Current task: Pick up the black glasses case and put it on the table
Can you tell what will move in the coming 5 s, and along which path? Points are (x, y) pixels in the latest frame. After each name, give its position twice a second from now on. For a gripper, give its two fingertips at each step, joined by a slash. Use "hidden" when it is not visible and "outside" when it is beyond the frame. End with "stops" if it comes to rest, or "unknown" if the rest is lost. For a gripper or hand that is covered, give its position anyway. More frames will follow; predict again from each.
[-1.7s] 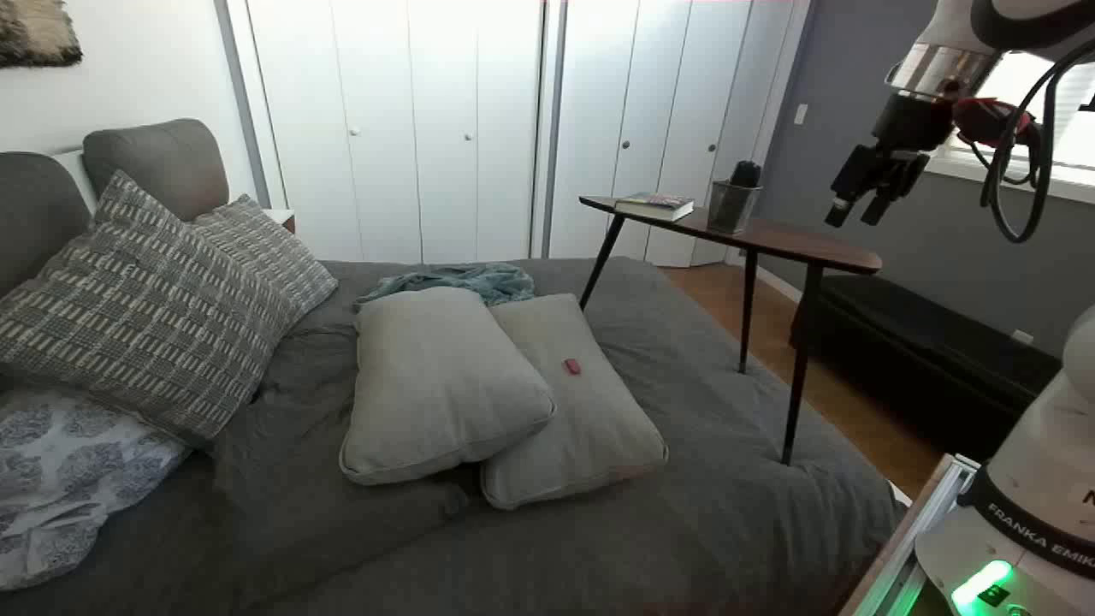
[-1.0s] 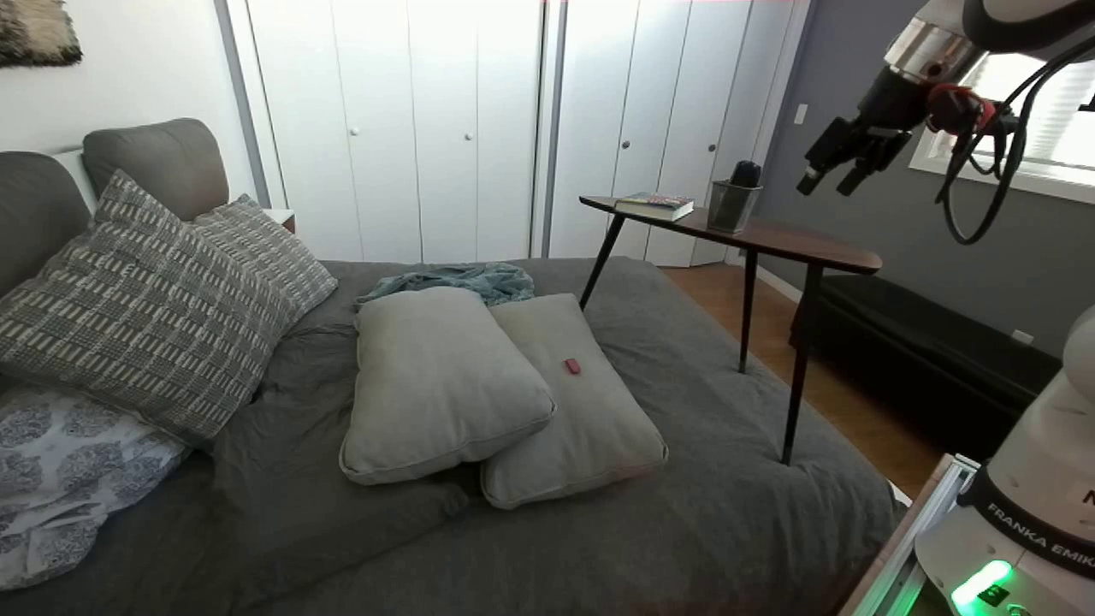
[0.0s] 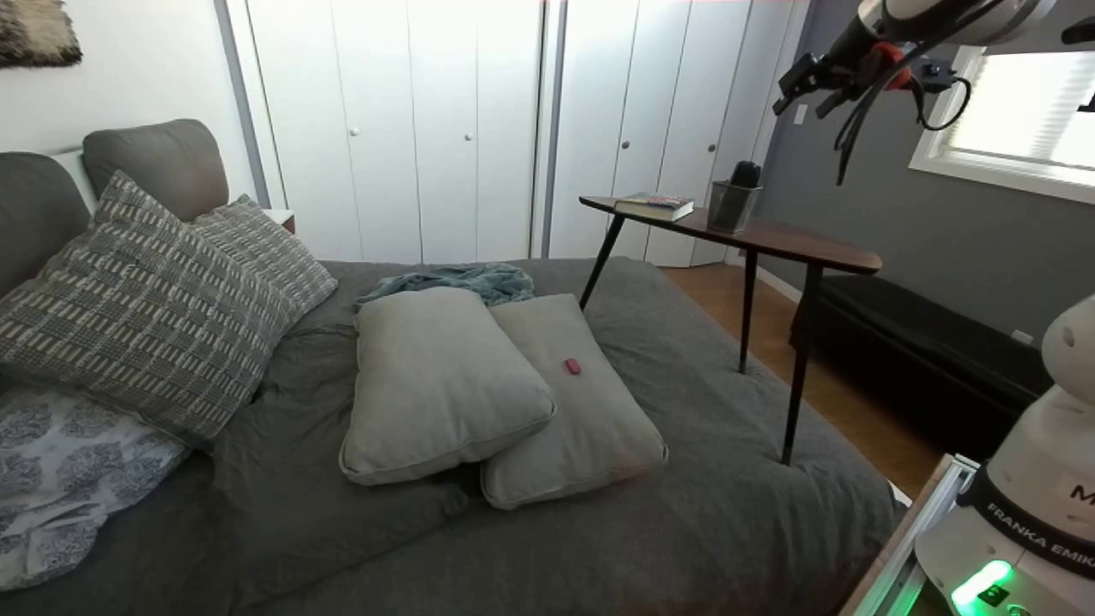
gripper: (817, 114)/(777, 111) (826, 121)/(787, 113) (828, 120)/(788, 113) (835, 114)/(795, 113) (796, 134)/(762, 124) (792, 141)/(757, 132) (778, 161)/(746, 154) (755, 171)/(725, 165) (754, 174)/(723, 168) (763, 177)/(731, 170) (764, 178)/(733, 171)

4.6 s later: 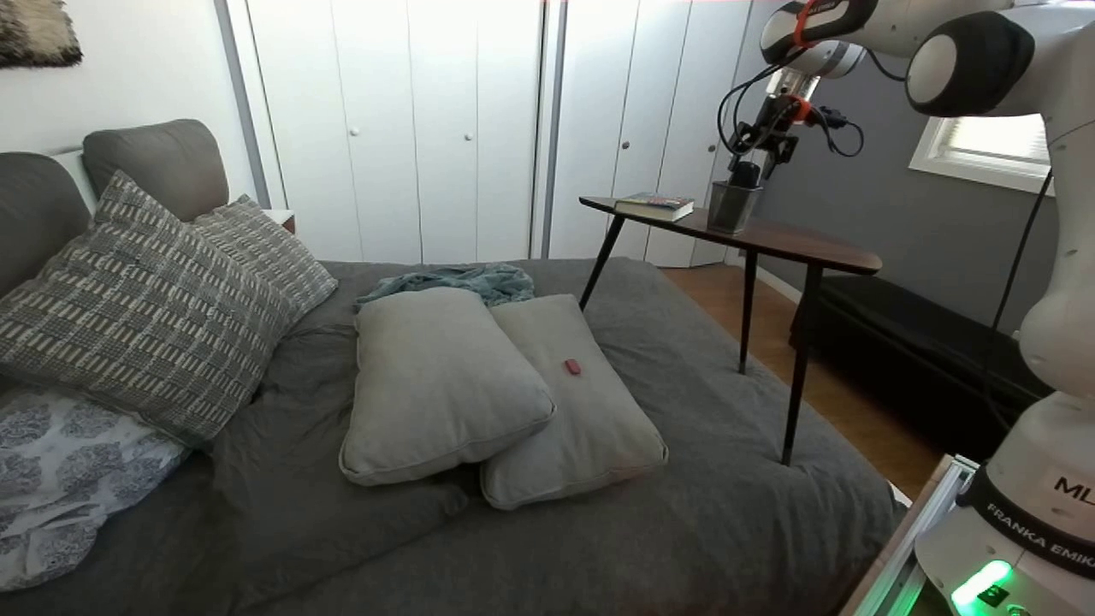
black glasses case: (736, 195) (736, 195) (736, 195) (736, 193) (739, 180) (756, 135) (797, 112) (831, 153) (852, 191) (840, 214) (831, 222)
gripper: (764, 177)/(732, 170) (763, 179)/(733, 172) (760, 177)/(730, 170) (752, 178)/(731, 173) (753, 164)/(732, 159) (771, 113)/(748, 108) (819, 83)/(792, 84) (850, 129)/(822, 132) (869, 173)/(839, 171) (860, 201)/(830, 193) (846, 209)/(817, 201)

